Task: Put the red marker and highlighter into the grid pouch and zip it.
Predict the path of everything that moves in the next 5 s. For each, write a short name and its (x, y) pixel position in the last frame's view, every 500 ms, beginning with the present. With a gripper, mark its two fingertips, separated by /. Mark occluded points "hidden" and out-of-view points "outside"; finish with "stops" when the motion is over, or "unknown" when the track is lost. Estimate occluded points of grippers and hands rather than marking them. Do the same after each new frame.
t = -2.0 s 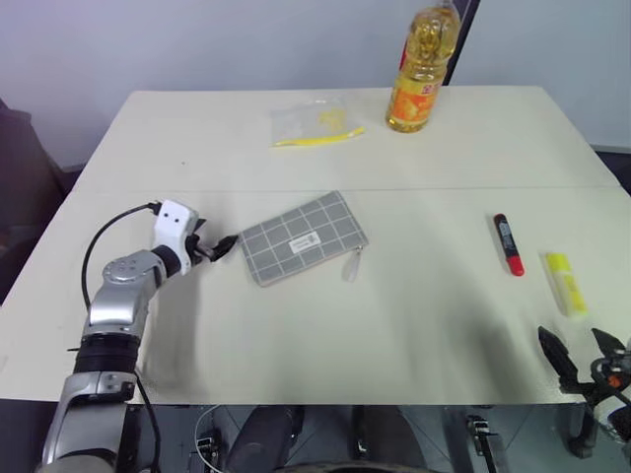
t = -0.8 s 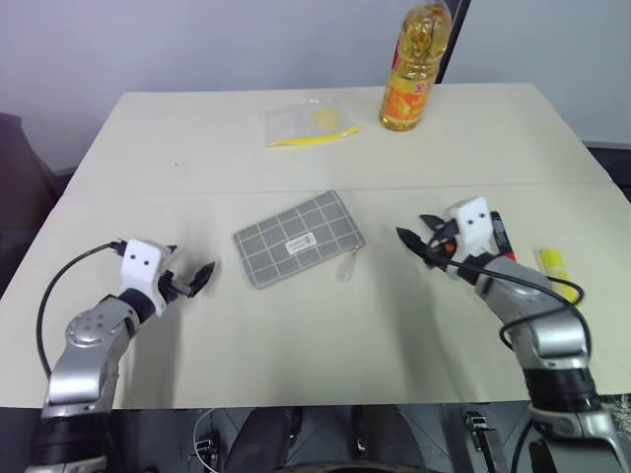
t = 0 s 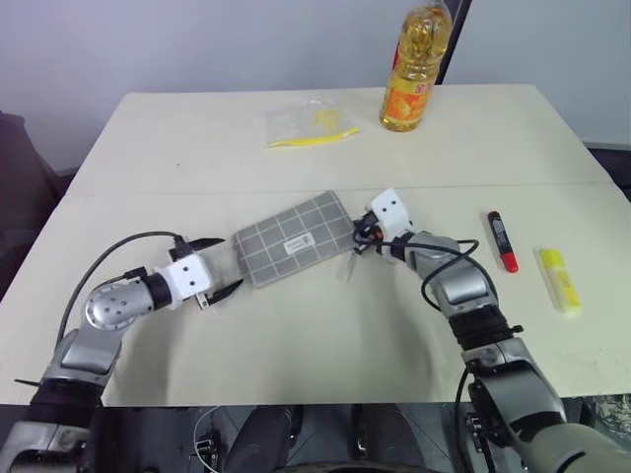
gray grid zipper pouch: (298, 239) (288, 237) (287, 231) (306, 210) (318, 208) (325, 210) (350, 214) (350, 206) (344, 202) (346, 202) (349, 200)
red and black marker: (502, 241) (500, 239) (493, 236) (493, 236) (493, 236) (493, 236) (494, 237) (498, 239) (500, 239) (496, 240) (445, 221)
left gripper: (226, 239)/(244, 280) (244, 226)/(250, 272) (256, 248)/(252, 255) (266, 230)/(270, 234) (276, 228)/(281, 231) (285, 229)/(290, 233) (314, 234)/(318, 238) (315, 223)/(319, 227) stops
right gripper: (353, 223)/(357, 220) (346, 224)/(350, 221) (346, 224)/(350, 221) (389, 209)/(409, 197) (356, 219)/(384, 202) (359, 216)/(364, 213) (340, 243)/(347, 236) (370, 250)/(386, 230) (458, 239)/(475, 222) (492, 248)/(502, 244) (445, 231)/(456, 222)

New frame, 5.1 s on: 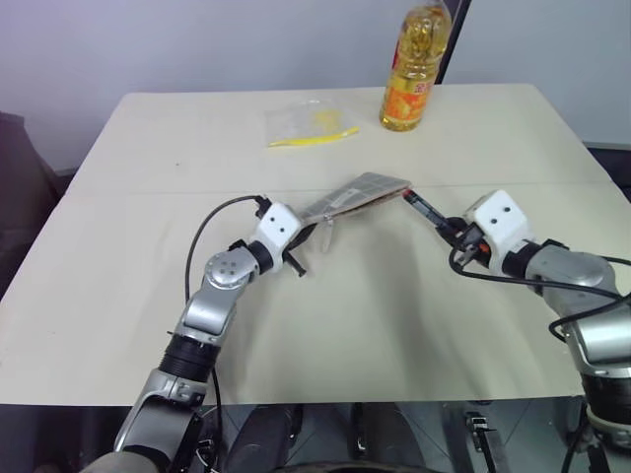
gray grid zipper pouch: (350, 199) (355, 204) (356, 216) (367, 225) (370, 225) (387, 224) (393, 227) (391, 228) (388, 226) (387, 225) (392, 236)
red and black marker: (435, 217) (425, 224) (409, 230) (389, 236) (384, 230) hidden hidden hidden hidden hidden hidden
yellow highlighter: hidden hidden hidden hidden hidden (568, 286) (534, 269) (476, 247) (457, 252) (451, 257) (440, 263)
left gripper: (314, 219)/(317, 223) (317, 225)/(320, 229) (320, 238)/(322, 243) (328, 243)/(329, 248) (329, 244)/(331, 249) (342, 241)/(346, 246) (347, 241)/(351, 246) (345, 240)/(349, 244) (343, 239)/(347, 243) (342, 239)/(346, 243) (351, 246)/(352, 252)
right gripper: (436, 228)/(447, 218) (427, 233)/(437, 223) (416, 237)/(422, 228) (396, 244)/(401, 227) (422, 258)/(439, 217) (530, 269)/(558, 261) (517, 276)/(541, 270) (472, 261)/(488, 247) (455, 267)/(470, 251) (449, 271)/(463, 256) (433, 273)/(440, 255)

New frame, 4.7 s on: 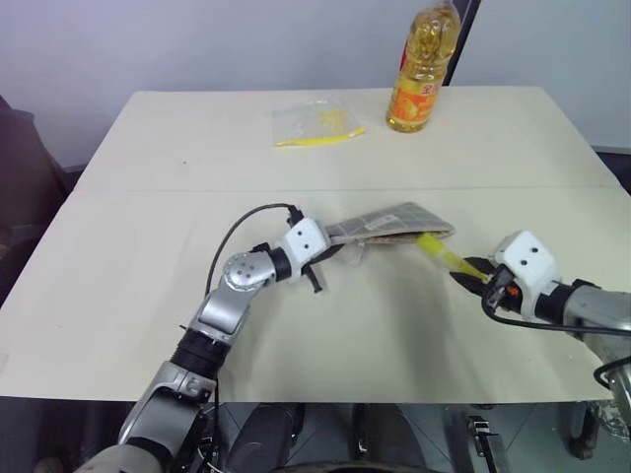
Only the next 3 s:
gray grid zipper pouch: (387, 226) (396, 244) (401, 230) (398, 202) (384, 206) (369, 218) (352, 229)
red and black marker: hidden hidden (413, 226) (400, 198) hidden hidden hidden
yellow highlighter: (452, 259) (432, 265) (407, 238) (393, 205) hidden hidden hidden
left gripper: (341, 239)/(345, 243) (358, 251)/(357, 258) (353, 240)/(357, 245) (349, 217)/(354, 219) (335, 216)/(343, 224) (318, 221)/(329, 238) (291, 229)/(309, 250)
right gripper: (450, 273)/(463, 258) (422, 274)/(424, 252) (419, 257)/(440, 217) (375, 245)/(407, 218) (392, 238)/(425, 218) (427, 231)/(459, 214) (450, 237)/(481, 221)

